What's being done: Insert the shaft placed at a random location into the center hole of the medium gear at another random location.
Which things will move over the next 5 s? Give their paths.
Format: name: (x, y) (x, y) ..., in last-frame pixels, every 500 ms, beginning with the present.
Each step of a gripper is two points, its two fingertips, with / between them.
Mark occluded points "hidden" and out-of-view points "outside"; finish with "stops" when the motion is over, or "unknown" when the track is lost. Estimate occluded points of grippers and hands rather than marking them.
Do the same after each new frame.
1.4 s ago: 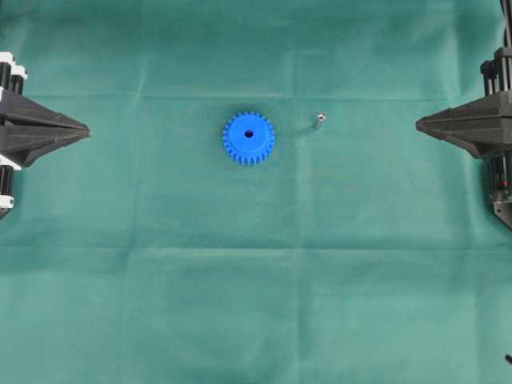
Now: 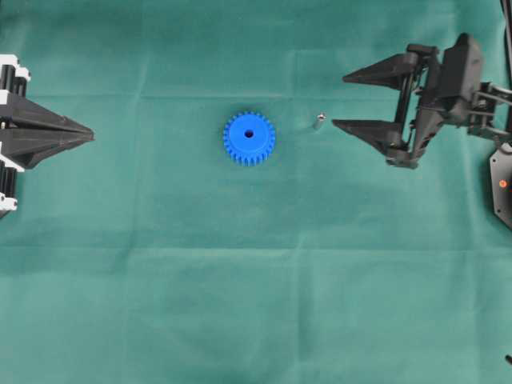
small metal shaft: (319, 122) (319, 122) (319, 122) (320, 116) (321, 111) (320, 107) (295, 112) (265, 117) (251, 118) (249, 120) (247, 122)
robot's right gripper: (330, 124)/(340, 75) (318, 131)/(330, 88) (309, 130)/(320, 97) (314, 117)/(316, 110) (315, 110)/(317, 103) (319, 105)/(320, 99) (295, 106)/(297, 99) (250, 115)/(251, 108) (241, 117)/(243, 110) (240, 120)/(241, 113) (238, 122)/(239, 115)

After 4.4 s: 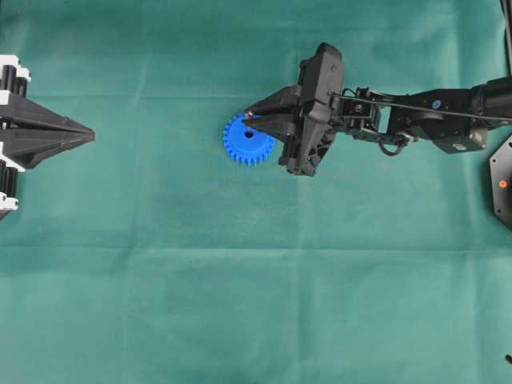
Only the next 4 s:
small metal shaft: (249, 120) (247, 122) (247, 122) (248, 122) (248, 125) (248, 129) (248, 132) stops
robot's right gripper: (240, 119)/(241, 112) (238, 122)/(240, 115) (237, 119)/(239, 112) (238, 122)/(240, 115) (240, 127)/(241, 120) (239, 133)/(241, 126) (239, 133)/(241, 126) (235, 153)/(244, 110) (233, 140)/(242, 96)

